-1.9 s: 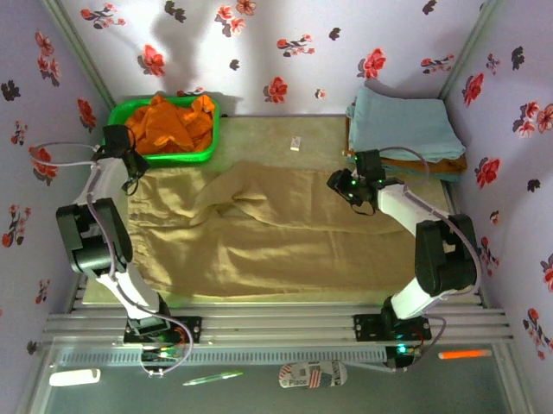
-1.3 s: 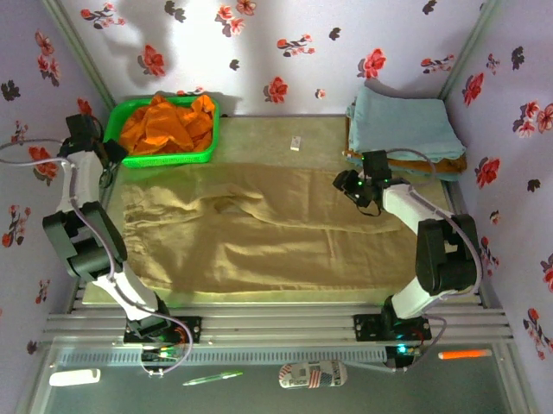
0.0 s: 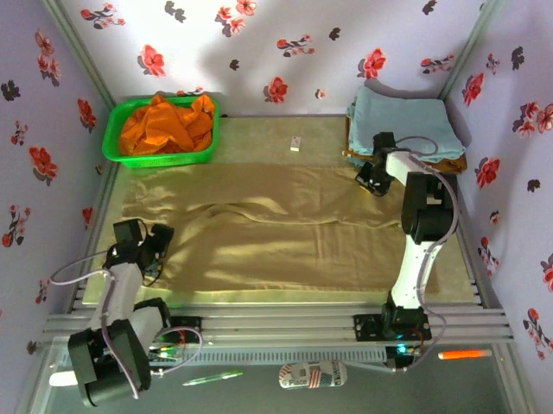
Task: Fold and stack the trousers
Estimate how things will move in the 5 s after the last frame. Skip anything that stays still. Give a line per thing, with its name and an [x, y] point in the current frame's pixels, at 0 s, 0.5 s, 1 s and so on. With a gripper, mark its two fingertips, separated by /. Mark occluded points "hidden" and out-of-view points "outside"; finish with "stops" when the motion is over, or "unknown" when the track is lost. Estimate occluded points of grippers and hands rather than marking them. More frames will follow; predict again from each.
robot's left gripper: [160, 262]/[169, 234] [156, 247]/[169, 221] [179, 241]/[195, 219] [180, 242]/[196, 219] [181, 243]/[196, 221] [183, 244]/[198, 222] [183, 243]/[199, 221] [185, 242]/[199, 220] [185, 242]/[199, 220] [184, 242]/[199, 220] [184, 237]/[198, 215]
robot's right gripper: [365, 188]/[365, 188] [372, 186]/[380, 192] [394, 218]/[394, 218] [401, 199]/[413, 211] [422, 225]/[427, 233] [411, 203]/[421, 214] [403, 202]/[415, 212] [409, 220]/[418, 236] [417, 210]/[418, 210] [411, 194]/[429, 199] [380, 200]/[381, 200]

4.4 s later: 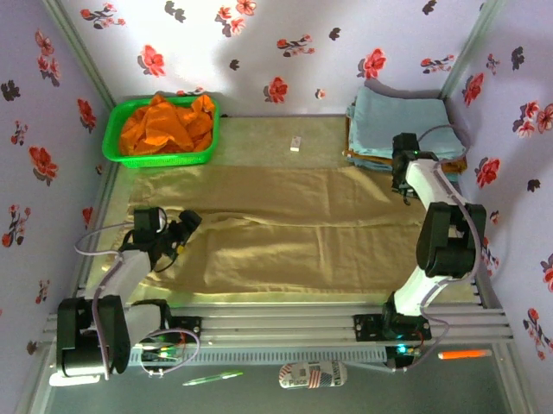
khaki trousers: [280, 232] [279, 232] [279, 233] [277, 233] [270, 235] [265, 236] [265, 235] [266, 229] [264, 224] stops
robot's left gripper: [184, 242]/[199, 220] [184, 242]/[198, 220] [183, 191]/[196, 171] [154, 207]/[160, 185] [144, 208]/[150, 183] [161, 210]/[171, 184] [170, 226]/[185, 202] [177, 231]/[193, 207] [163, 231]/[179, 205] [111, 285]/[110, 257] [122, 287]/[120, 272]
robot's right gripper: [408, 190]/[425, 196] [390, 197]/[390, 197] [373, 202]/[373, 202] [380, 199]/[386, 205] [385, 199]/[386, 200] [396, 202]/[397, 202] [368, 205]/[375, 212] [378, 216]/[384, 225] [377, 205]/[384, 215] [342, 210]/[351, 218] [342, 217]/[351, 225]

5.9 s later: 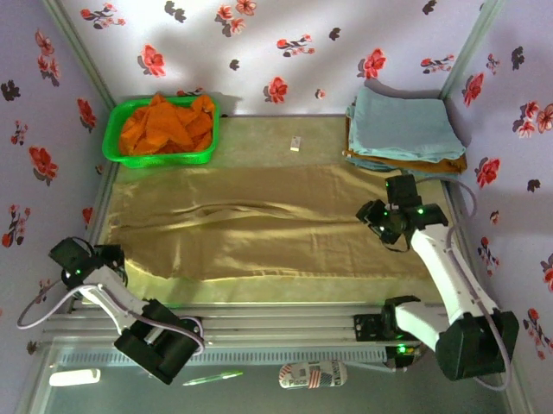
khaki trousers: [264, 223] [267, 223] [270, 223] [269, 219] [266, 217] [261, 205] [251, 204] [252, 202] [253, 201] [253, 202] [248, 213]
robot's left gripper: [120, 257]/[120, 256] [115, 242]/[115, 241] [114, 238]/[114, 238] [104, 228]/[104, 227] [92, 225]/[92, 225] [87, 185]/[87, 184] [99, 181]/[100, 180] [106, 169]/[106, 168] [96, 182]/[104, 162] [170, 201]/[179, 186] [147, 234]/[150, 216]
robot's right gripper: [362, 217]/[375, 229] [379, 261]/[389, 276] [379, 277]/[380, 278] [384, 255]/[384, 255] [396, 251]/[396, 251] [390, 199]/[390, 199] [373, 170]/[373, 170] [369, 165]/[369, 166] [364, 159]/[378, 164] [325, 190]/[325, 190] [333, 229]/[333, 229]

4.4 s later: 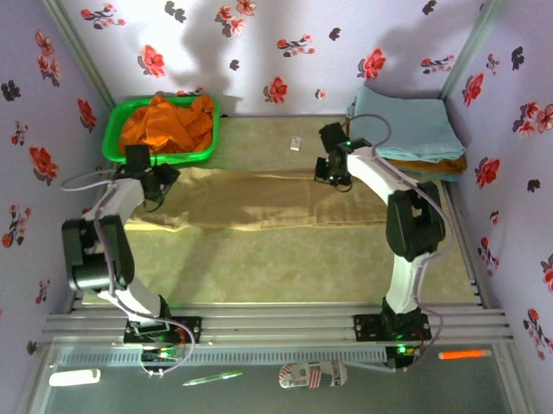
khaki trousers: [254, 200] [249, 210] [245, 221] stops
robot's left gripper: [163, 191]/[173, 175] [152, 225]/[157, 207] [143, 236]/[148, 215] [162, 234]/[170, 215] [164, 239]/[172, 219] [164, 238]/[173, 218] [165, 238]/[173, 218] [166, 235]/[175, 215] [178, 231]/[189, 213] [182, 239]/[192, 221] [182, 239]/[192, 221]
robot's right gripper: [325, 180]/[327, 180] [332, 223]/[333, 223] [353, 203]/[359, 207] [374, 204]/[380, 211] [376, 203]/[378, 204] [374, 199]/[378, 205] [376, 200]/[376, 200] [405, 157]/[411, 170] [397, 212]/[405, 224] [394, 221]/[400, 231] [393, 223]/[393, 223]

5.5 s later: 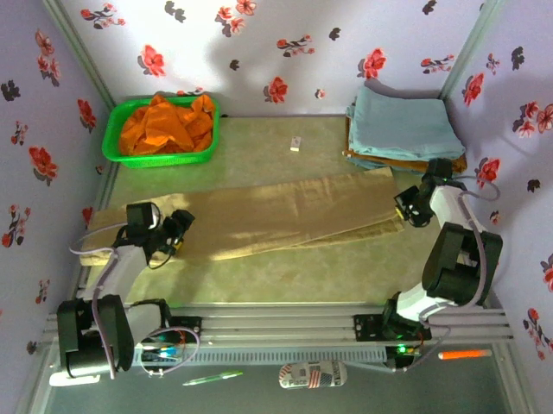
khaki trousers: [246, 219] [246, 222] [246, 222] [244, 220] [241, 219] [237, 220] [235, 221] [219, 221] [205, 222] [199, 222] [198, 222]
robot's left gripper: [182, 238]/[193, 219] [183, 239]/[193, 220] [190, 230]/[203, 213] [177, 224]/[185, 205] [175, 222]/[183, 202] [174, 221]/[182, 201] [175, 220]/[184, 201] [175, 223]/[184, 203] [175, 225]/[184, 205] [175, 227]/[185, 207] [174, 230]/[185, 209]
robot's right gripper: [400, 212]/[400, 212] [394, 233]/[401, 243] [359, 204]/[364, 208] [373, 214]/[386, 227] [379, 212]/[397, 228] [384, 224]/[385, 225] [385, 213]/[385, 214] [338, 187]/[338, 187] [266, 189]/[267, 189] [238, 205]/[239, 205] [223, 207]/[241, 207]

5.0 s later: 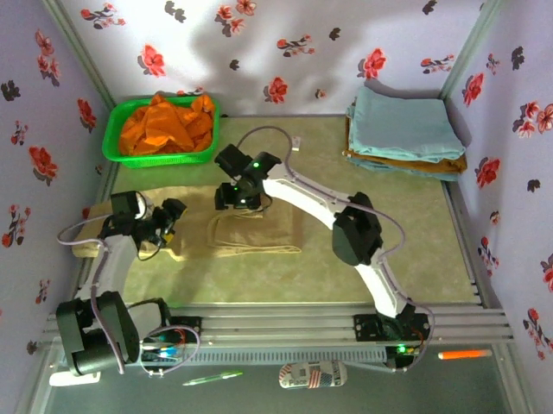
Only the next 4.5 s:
khaki trousers: [198, 222] [198, 222] [198, 222] [198, 222] [198, 222] [198, 222] [202, 223] [237, 225] [266, 227] [266, 227]
robot's left gripper: [174, 230]/[185, 209] [224, 194]/[246, 190] [241, 210]/[261, 214] [244, 206]/[250, 208] [193, 186]/[219, 185] [195, 217]/[220, 215] [184, 229]/[208, 223] [185, 223]/[209, 216] [185, 221]/[210, 212] [154, 233]/[174, 215]
robot's right gripper: [223, 207]/[242, 207] [304, 211]/[318, 215] [303, 226]/[318, 230] [302, 226]/[316, 230] [302, 226]/[317, 229] [294, 223]/[309, 226] [298, 229]/[299, 229] [364, 232]/[364, 232] [371, 221]/[388, 232] [371, 231]/[372, 231]

